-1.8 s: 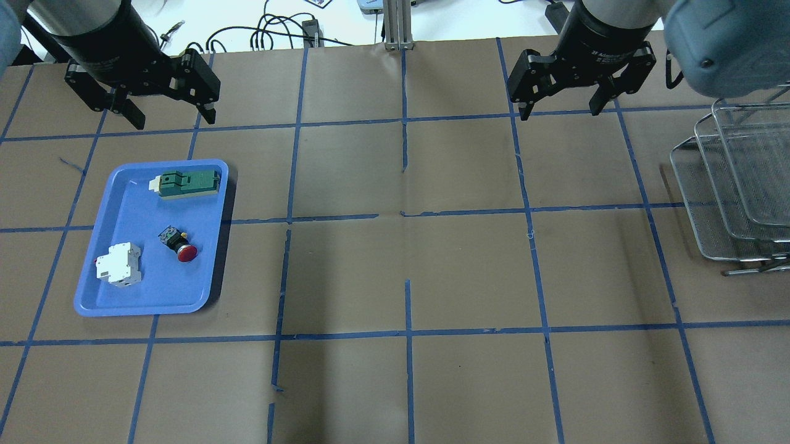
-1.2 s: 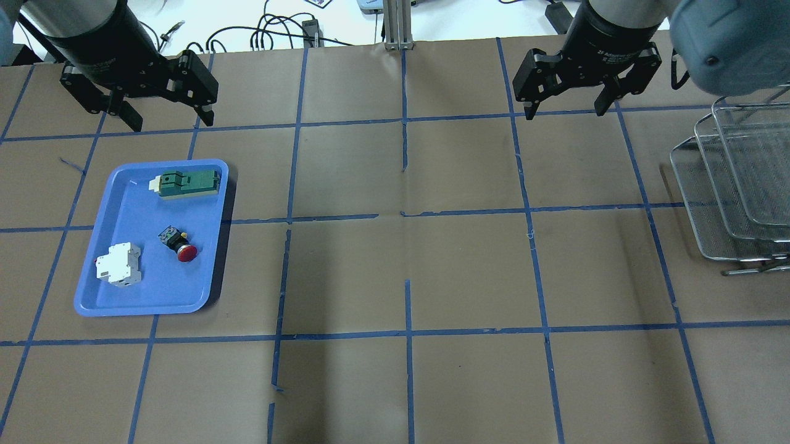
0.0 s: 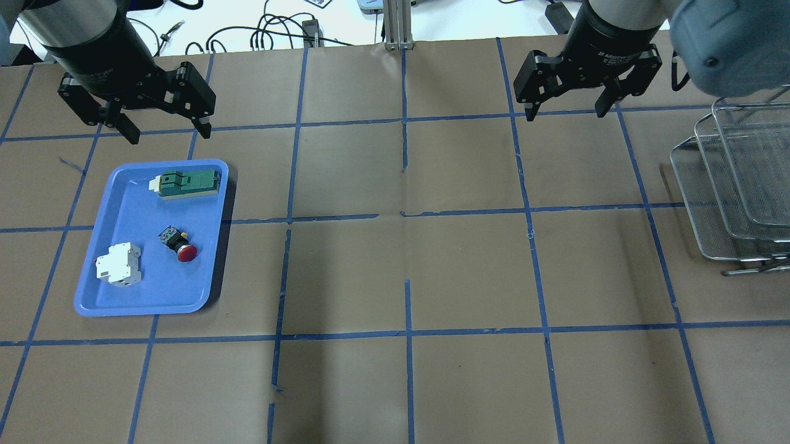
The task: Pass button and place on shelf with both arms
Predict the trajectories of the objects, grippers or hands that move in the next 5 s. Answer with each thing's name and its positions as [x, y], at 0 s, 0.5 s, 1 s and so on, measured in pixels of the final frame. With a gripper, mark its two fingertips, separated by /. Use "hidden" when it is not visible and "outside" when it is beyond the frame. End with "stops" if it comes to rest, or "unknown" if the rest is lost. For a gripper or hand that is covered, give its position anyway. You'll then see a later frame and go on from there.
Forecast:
red push button: [178, 243] [178, 243] [178, 243] [178, 243] [178, 242] [179, 240] [180, 213] [192, 185] [302, 155] [333, 148] [362, 142]
robot's left gripper: [123, 153]/[186, 144] [127, 200]/[174, 187] [150, 239]/[192, 226] [164, 263]/[203, 243] [167, 257]/[203, 240] [179, 255]/[195, 247] [182, 224]/[197, 215] [240, 173]/[251, 159] [338, 159]/[342, 145] [376, 141]/[373, 127] [391, 147]/[388, 133]
robot's right gripper: [532, 117]/[597, 113] [531, 117]/[596, 113] [529, 117]/[594, 113] [529, 117]/[594, 112] [529, 116]/[594, 112] [532, 115]/[598, 111] [542, 118]/[609, 113] [547, 114]/[616, 109] [558, 95]/[634, 91] [563, 95]/[641, 90] [564, 96]/[642, 91]

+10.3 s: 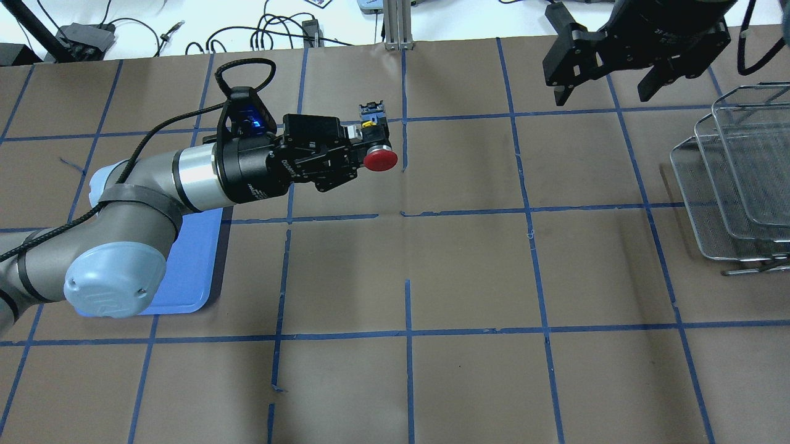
robot's right gripper: [561, 99]/[639, 95] [561, 99]/[639, 96] [561, 98]/[640, 98] [550, 82]/[620, 93] [545, 55]/[587, 94] [495, 44]/[516, 91] [415, 77]/[437, 122] [376, 108]/[399, 146] [369, 95]/[391, 131] [351, 104]/[375, 139] [342, 118]/[358, 140]

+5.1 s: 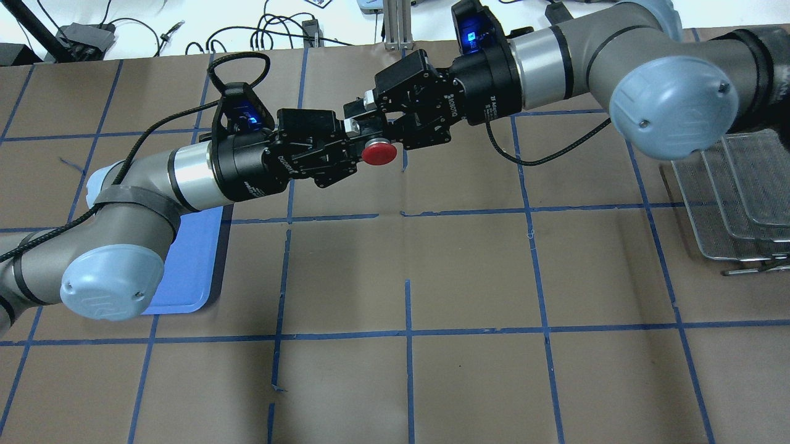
red push button: [375, 132] [383, 127] [391, 121] [409, 121] [468, 121] [590, 115] [676, 115] hidden hidden [786, 107] [786, 116]
robot's left gripper: [391, 140]/[387, 125] [391, 140]/[386, 125] [390, 145]/[383, 121] [380, 152]/[366, 106] [299, 148]/[310, 109] [201, 149]/[242, 123] [134, 144]/[200, 134] [126, 155]/[194, 148] [122, 153]/[191, 145] [119, 151]/[188, 143] [114, 146]/[184, 138]
robot's right gripper: [342, 118]/[358, 139] [345, 113]/[360, 131] [362, 105]/[377, 121] [378, 99]/[392, 112] [428, 108]/[448, 113] [594, 95]/[616, 94] outside outside outside outside [756, 83]/outside

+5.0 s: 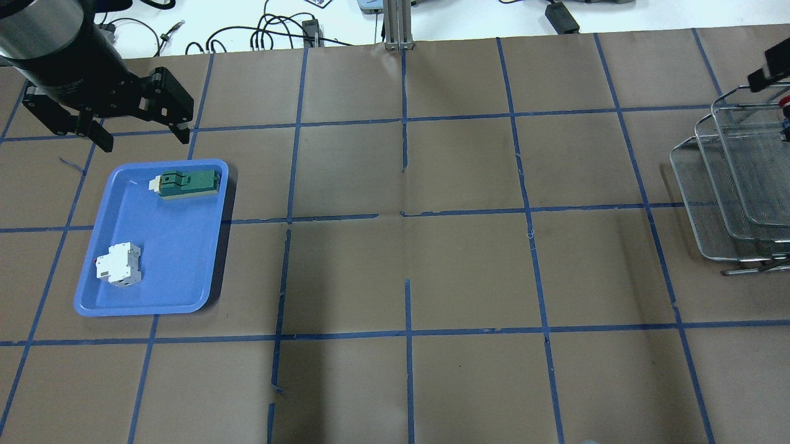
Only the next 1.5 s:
robot's left gripper: [115, 147]/[185, 139] [102, 137]/[168, 123] [131, 146]/[194, 135] [136, 148]/[202, 142]
robot's right gripper: [760, 83]/outside [601, 106]/[670, 106] [568, 128]/[642, 130] [578, 134]/[653, 133]

